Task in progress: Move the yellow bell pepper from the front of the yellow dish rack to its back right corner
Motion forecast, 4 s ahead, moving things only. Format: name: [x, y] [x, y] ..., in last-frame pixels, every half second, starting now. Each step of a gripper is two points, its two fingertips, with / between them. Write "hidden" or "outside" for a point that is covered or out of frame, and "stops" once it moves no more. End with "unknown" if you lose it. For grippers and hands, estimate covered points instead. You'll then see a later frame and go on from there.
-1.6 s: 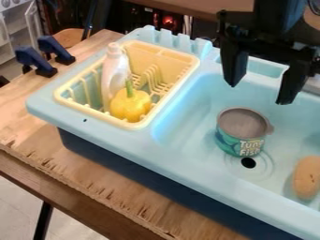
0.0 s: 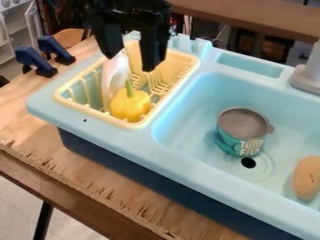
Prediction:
yellow bell pepper: [130, 104] [130, 104] [132, 104] [134, 104] [143, 92] [164, 66] [168, 64] [167, 67] [165, 70]
black robot gripper: [110, 58]/[149, 70] [110, 73]/[146, 86] [115, 87]/[143, 97] [128, 96]/[139, 100] [140, 84]/[148, 86] [160, 54]/[167, 57] [168, 38]/[183, 41] [173, 26]/[198, 29] [178, 13]/[213, 16]

